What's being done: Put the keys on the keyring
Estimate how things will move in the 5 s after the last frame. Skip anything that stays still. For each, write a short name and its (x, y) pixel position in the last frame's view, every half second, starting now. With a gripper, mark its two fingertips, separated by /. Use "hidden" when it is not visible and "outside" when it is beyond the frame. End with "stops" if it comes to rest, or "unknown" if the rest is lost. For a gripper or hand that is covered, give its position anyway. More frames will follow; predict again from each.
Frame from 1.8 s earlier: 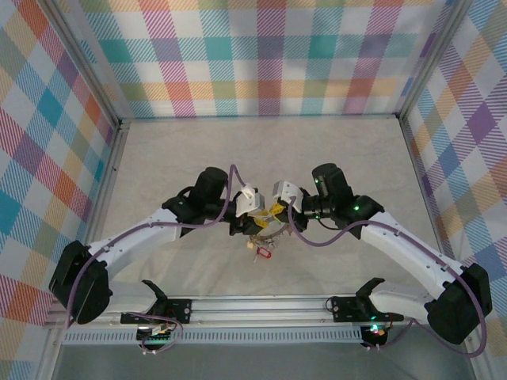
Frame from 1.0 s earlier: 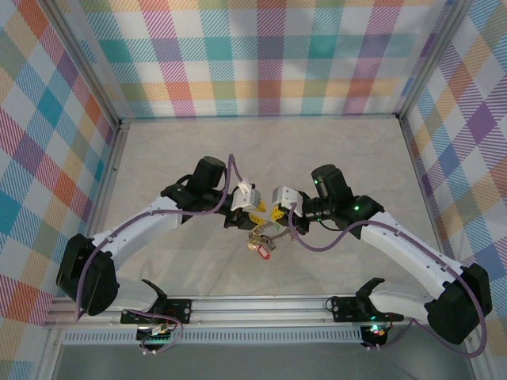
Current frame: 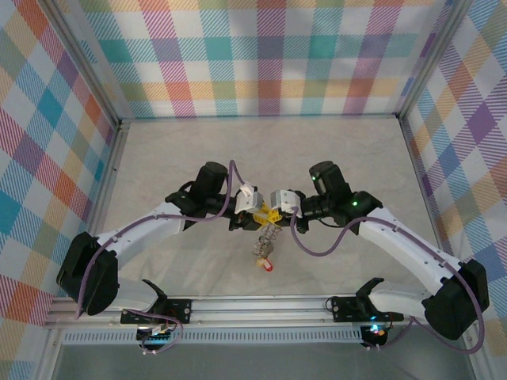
large metal keyring with tagged keys: (268, 235) (268, 235) (268, 234) (274, 239) (268, 239) (267, 236) (266, 232) (266, 228) (265, 222) (264, 215) (264, 213)
robot's left gripper: (269, 214)/(268, 222) (268, 220)/(268, 220) (266, 216)/(266, 216) (263, 206)/(263, 206) (264, 216)/(263, 224) (269, 219)/(268, 226) (269, 222)/(269, 224) (268, 218)/(267, 218) (265, 211)/(265, 211) (263, 201)/(263, 201) (263, 201)/(263, 201)
robot's right gripper: (269, 219)/(269, 218) (268, 219)/(268, 218) (272, 218)/(272, 218) (274, 222)/(274, 222) (271, 222)/(271, 222) (268, 220)/(268, 220) (267, 219)/(267, 219) (269, 216)/(269, 215) (271, 213)/(271, 213) (275, 222)/(274, 210) (272, 216)/(275, 200)

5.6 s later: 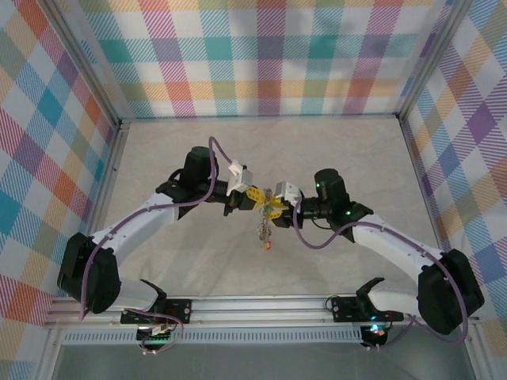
large metal keyring with tagged keys: (265, 215) (260, 210) (262, 211) (263, 209) (263, 206) (263, 206) (258, 218) (253, 229) (259, 232) (265, 235) (267, 236)
key with green tag: (269, 209) (270, 208) (273, 195) hidden hidden hidden hidden hidden hidden (293, 237) (293, 237)
robot's left gripper: (264, 200)/(264, 200) (263, 200)/(263, 200) (263, 196)/(263, 197) (257, 196)/(259, 206) (198, 176)/(224, 183) (148, 195)/(175, 184) (143, 201)/(169, 189) (141, 207)/(168, 195) (141, 208)/(168, 197) (143, 198)/(172, 193) (152, 192)/(180, 190)
robot's right gripper: (266, 216)/(267, 206) (268, 213)/(268, 213) (275, 199)/(275, 198) (285, 189)/(285, 189) (284, 163)/(284, 163) (261, 172)/(261, 171) (246, 191)/(246, 191) (272, 214)/(272, 214) (299, 232)/(299, 232) (303, 230)/(304, 222) (324, 193)/(350, 183)

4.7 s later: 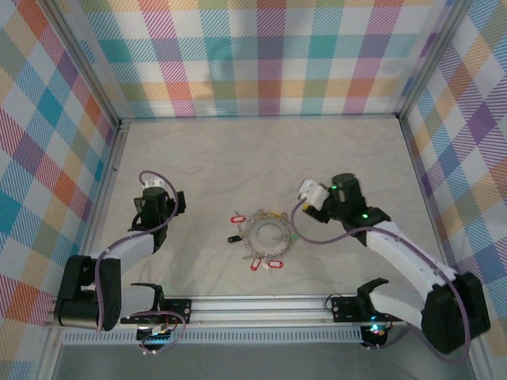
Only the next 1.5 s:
robot's left gripper: (147, 198)/(175, 194) (156, 190)/(184, 188) (159, 187)/(186, 185) (159, 187)/(186, 185)
robot's right gripper: (305, 205)/(312, 193) (330, 196)/(357, 192) (335, 182)/(361, 182) (335, 182)/(361, 182)

